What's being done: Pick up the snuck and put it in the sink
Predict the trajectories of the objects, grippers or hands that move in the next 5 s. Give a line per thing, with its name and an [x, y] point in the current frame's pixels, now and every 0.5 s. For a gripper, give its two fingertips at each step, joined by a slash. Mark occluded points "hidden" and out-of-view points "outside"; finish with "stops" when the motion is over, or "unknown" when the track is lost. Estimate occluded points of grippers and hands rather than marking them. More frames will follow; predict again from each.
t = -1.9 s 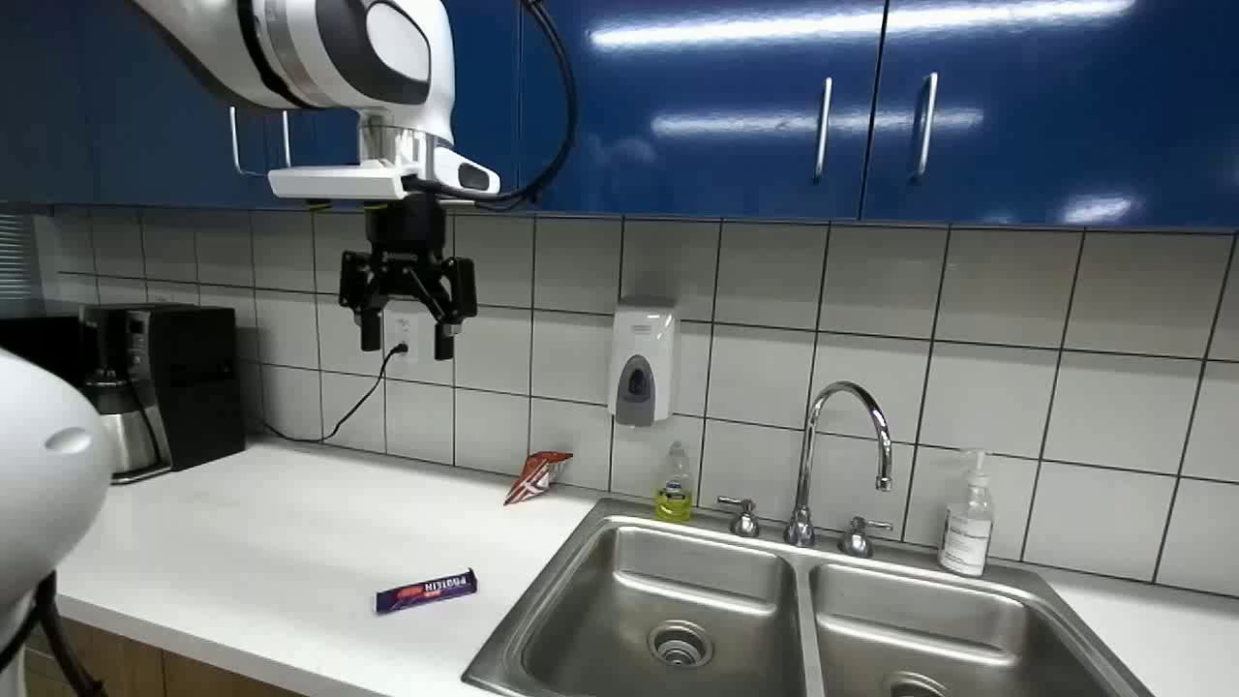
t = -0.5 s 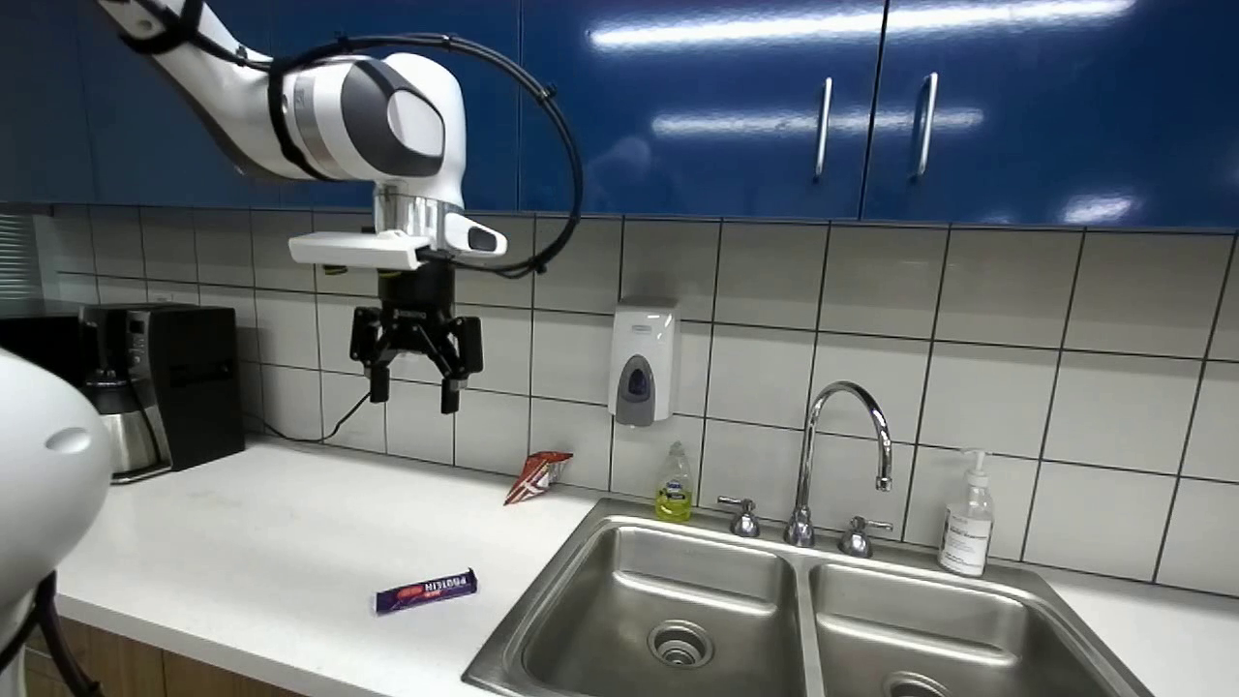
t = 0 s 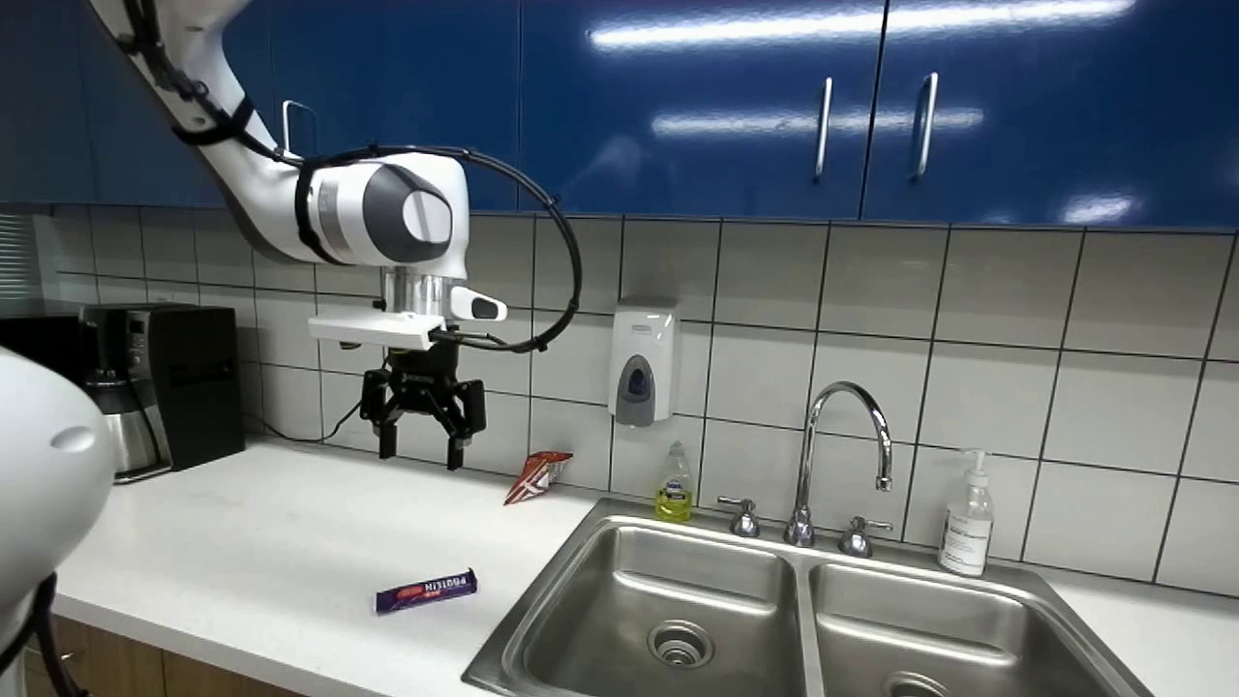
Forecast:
gripper: [456, 468]/[391, 459] [453, 518]/[390, 511] [462, 547]/[402, 541] [458, 573]/[400, 568] [463, 577]/[407, 572] [461, 579]/[406, 573] [453, 583]/[411, 570] [452, 582]/[420, 565] [452, 588]/[425, 569] stops

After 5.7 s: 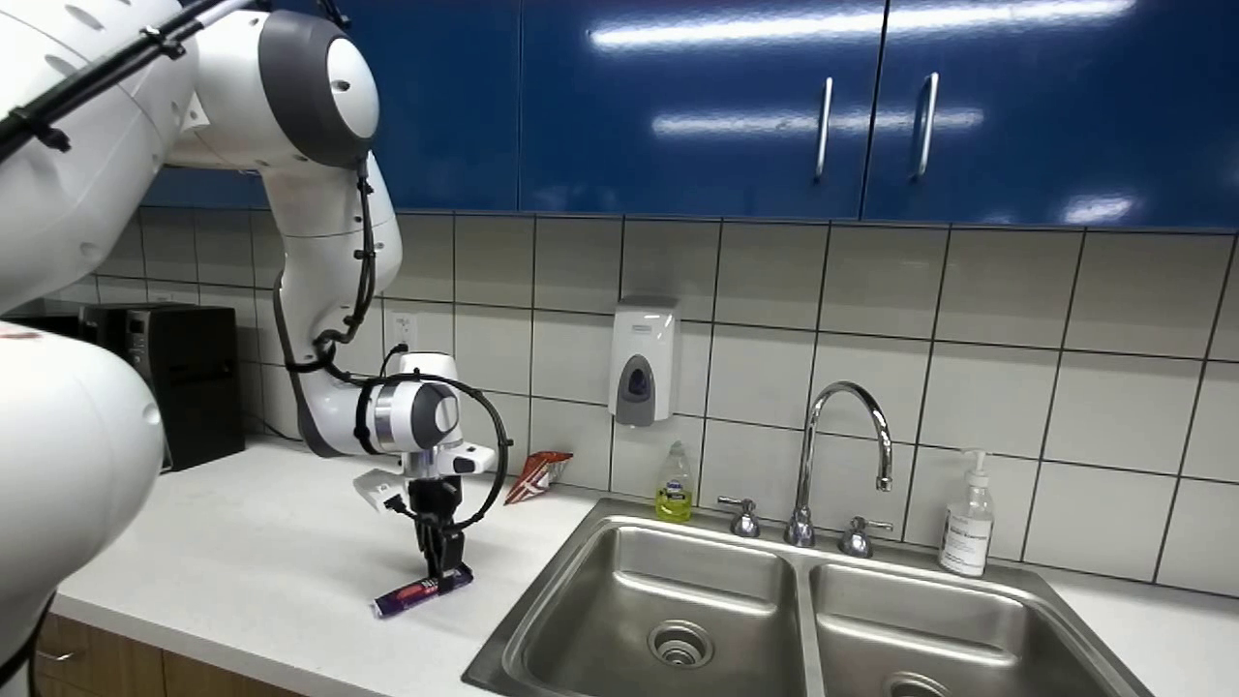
purple wrapped snack bar: [422, 590] [426, 577] [430, 563] [434, 549] [435, 542] [433, 539] [428, 544] [431, 544] [444, 547] [467, 555] [497, 563]
gripper: [447, 589]/[436, 582] [447, 589]/[437, 582] [453, 572]/[442, 565] [456, 548]/[445, 541] [458, 541]/[446, 535] [455, 535]/[438, 531] [449, 539]/[427, 538] [452, 539]/[428, 539] [463, 542]/[440, 541] [488, 550]/[464, 548] [518, 559]/[495, 555]

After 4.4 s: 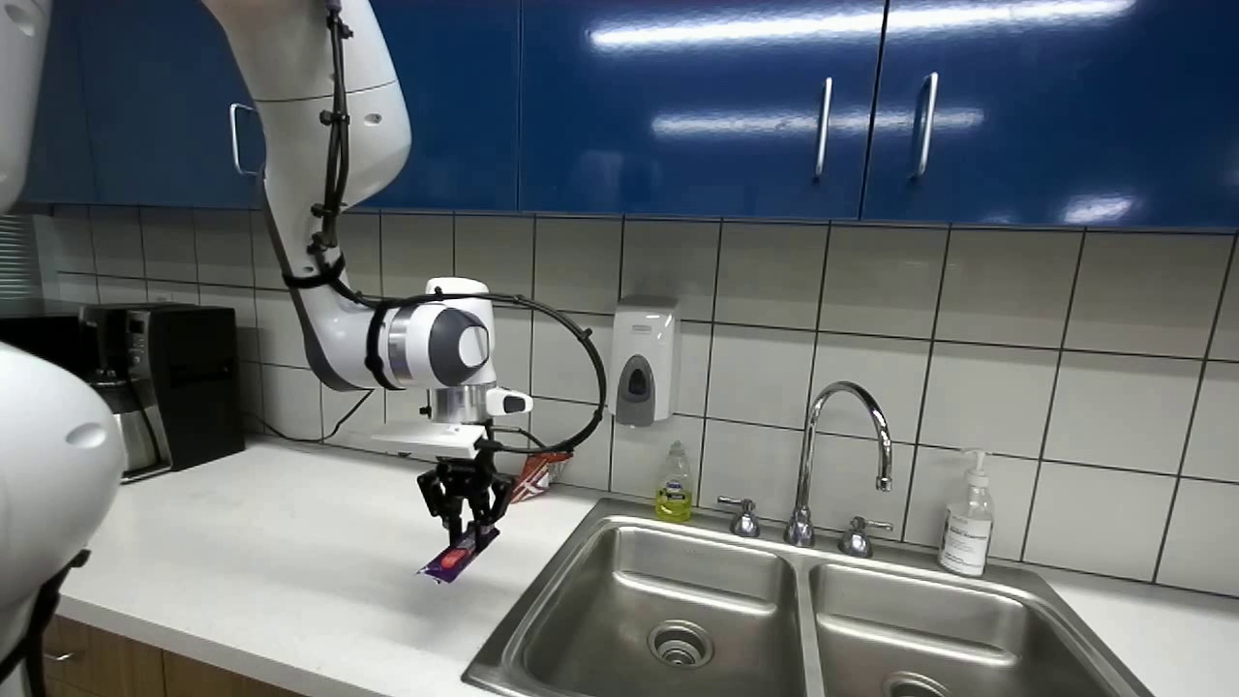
purple wrapped snack bar: [461, 554] [492, 561] [517, 569] [541, 577] [567, 581] [594, 584] [618, 589] [622, 609] [625, 629] [624, 648] [622, 668]
gripper: [481, 549]/[458, 547] [512, 557]/[489, 553] [538, 566]/[516, 561] [564, 575]/[542, 568] [595, 576]/[573, 568] [624, 578]/[604, 570] [641, 586]/[621, 579] [650, 604]/[630, 597] [644, 630]/[626, 623] [641, 656]/[622, 649] [640, 673]/[621, 666]

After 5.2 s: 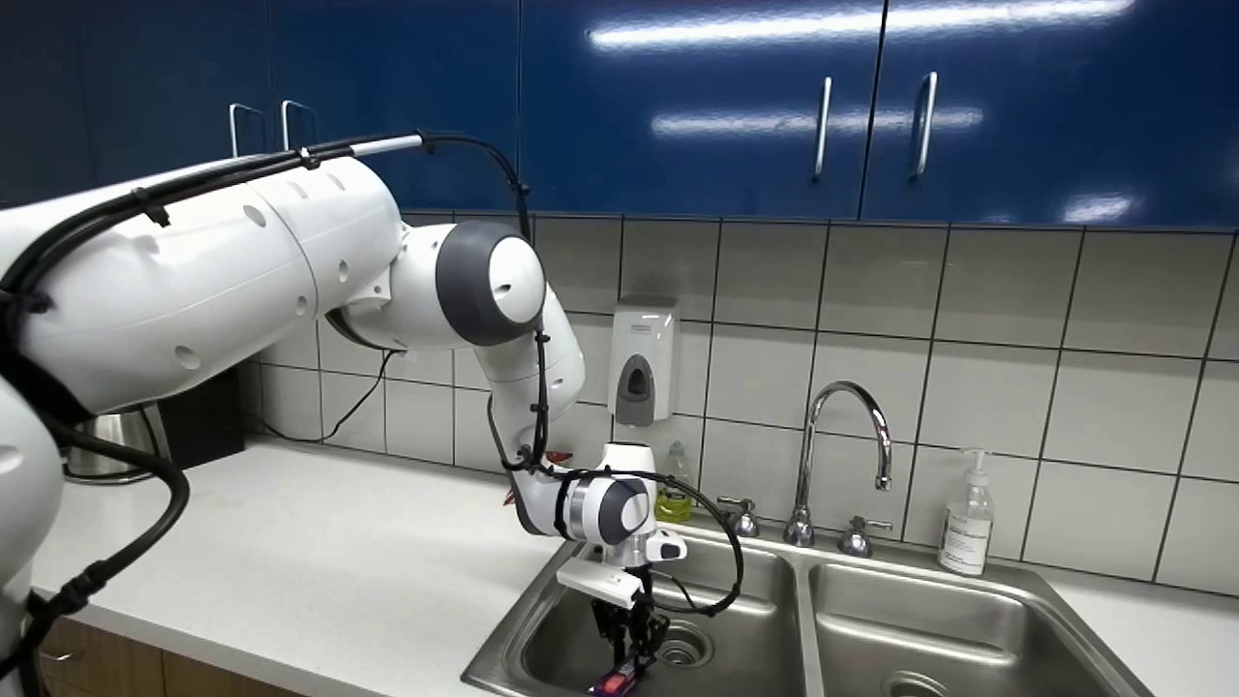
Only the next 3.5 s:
gripper: [640, 677]/[621, 669] [651, 671]/[614, 657] [662, 614]/[617, 600] [654, 570]/[609, 556] [612, 556]/[562, 546] [543, 554]/[486, 550] [488, 561]/[426, 559] [486, 564]/[423, 562]

